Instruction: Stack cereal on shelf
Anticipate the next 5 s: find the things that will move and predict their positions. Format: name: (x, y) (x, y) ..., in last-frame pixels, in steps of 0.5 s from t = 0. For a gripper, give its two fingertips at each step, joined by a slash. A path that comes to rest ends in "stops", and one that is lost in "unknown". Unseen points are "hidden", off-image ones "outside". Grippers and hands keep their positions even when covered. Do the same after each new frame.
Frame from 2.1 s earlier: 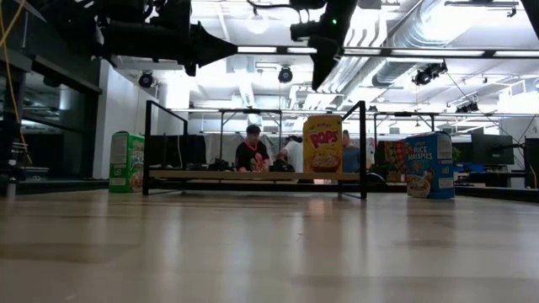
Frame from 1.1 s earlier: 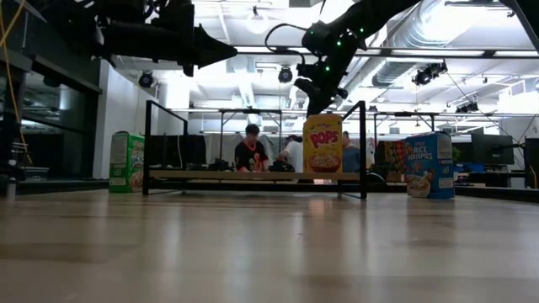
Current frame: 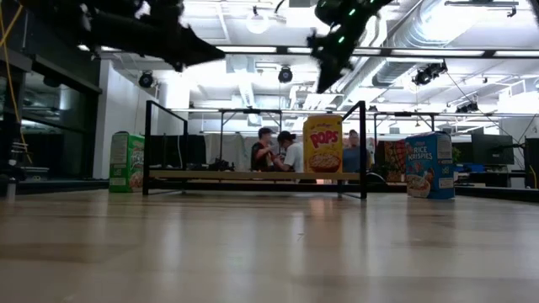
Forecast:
green Apple Jacks cereal box: (127, 162) (127, 162) (127, 162) (127, 162) (127, 162) (128, 161) (133, 122) (188, 108) (243, 93) (270, 129) (281, 143)
robot's left gripper: (225, 55)/(225, 55) (191, 30)/(191, 30) (147, 82)/(158, 82) (126, 120)/(144, 121) (122, 142)/(141, 142) (125, 142)/(137, 143) (136, 105)/(139, 105) (182, 47)/(184, 46) (245, 78)/(245, 78) (279, 119)/(280, 120) (285, 126)/(285, 127)
robot's right gripper: (318, 94)/(318, 94) (366, 51)/(366, 51) (381, 50)/(381, 50) (374, 66)/(374, 66) (372, 69)/(372, 69) (372, 69)/(372, 69) (372, 69)/(372, 69) (372, 69)/(372, 69) (372, 69)/(372, 69) (373, 70)/(373, 70) (375, 76)/(375, 76)

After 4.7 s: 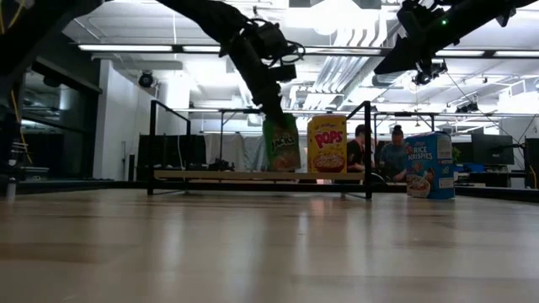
robot's left gripper: (285, 126)/(285, 127) (285, 127)/(285, 128) (284, 127)/(284, 129) (283, 126)/(283, 129) (288, 115)/(288, 119) (286, 77)/(290, 78) (276, 10)/outside (204, 3)/outside (199, 19)/(197, 4) (199, 23)/(198, 8) (200, 32)/(199, 18)
robot's right gripper: (374, 74)/(374, 74) (375, 76)/(375, 76) (375, 75)/(375, 76) (375, 75)/(375, 76) (375, 75)/(375, 75) (375, 74)/(375, 74) (374, 73)/(374, 73) (363, 48)/(368, 59) (356, 22)/(361, 51) (507, 22)/(537, 40) outside

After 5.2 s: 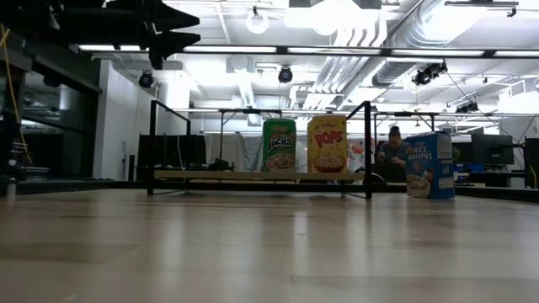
green Apple Jacks cereal box: hidden hidden hidden hidden (482, 44) (334, 53) (292, 83) (286, 118) (276, 140) (268, 141) (269, 141)
robot's left gripper: (201, 37)/(200, 23) (201, 46)/(200, 32) (201, 47)/(200, 33) (200, 48)/(200, 34) (201, 46)/(200, 32) (201, 45)/(200, 31) (201, 44)/(200, 30) stops
robot's right gripper: outside outside outside outside outside (302, 29)/(308, 42) (293, 107)/(298, 107) (285, 133)/(289, 133) (268, 130)/(273, 131) (273, 132)/(281, 131) (289, 115)/(295, 114)

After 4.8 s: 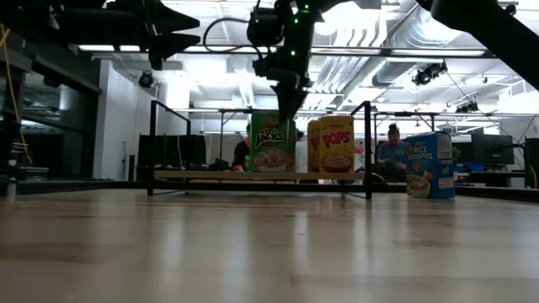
robot's right gripper: (284, 123)/(290, 121) (269, 98)/(273, 102) (233, 120)/(233, 120) (242, 121)/(242, 121) (303, 84)/(304, 84) (368, 83)/(368, 83) (371, 129)/(371, 129) (353, 130)/(353, 130) stops

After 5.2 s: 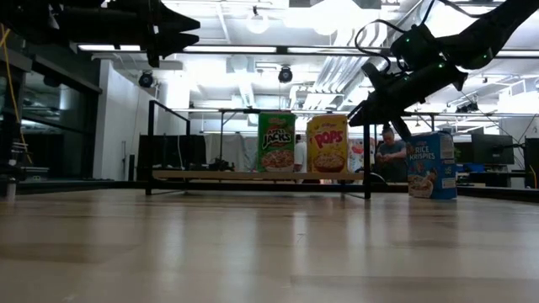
robot's left gripper: (199, 38)/(200, 26) (199, 39)/(200, 27) (199, 39)/(200, 27) (199, 39)/(200, 28) (199, 39)/(200, 28) (199, 39)/(200, 28) (199, 39)/(200, 28) (199, 47)/(201, 36) (200, 34)/(196, 20) outside outside
robot's right gripper: (349, 126)/(349, 126) (354, 119)/(354, 119) (352, 83)/(352, 83) (336, 104)/(336, 104) (344, 117)/(344, 117) (345, 117)/(345, 117) (340, 112)/(340, 112) (380, 93)/(380, 93) (392, 96)/(397, 100) (387, 99)/(395, 108) (386, 99)/(395, 107)

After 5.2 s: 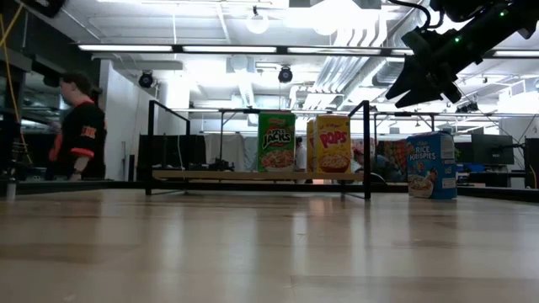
robot's left gripper: outside outside outside outside outside outside (12, 4)/outside outside outside outside outside

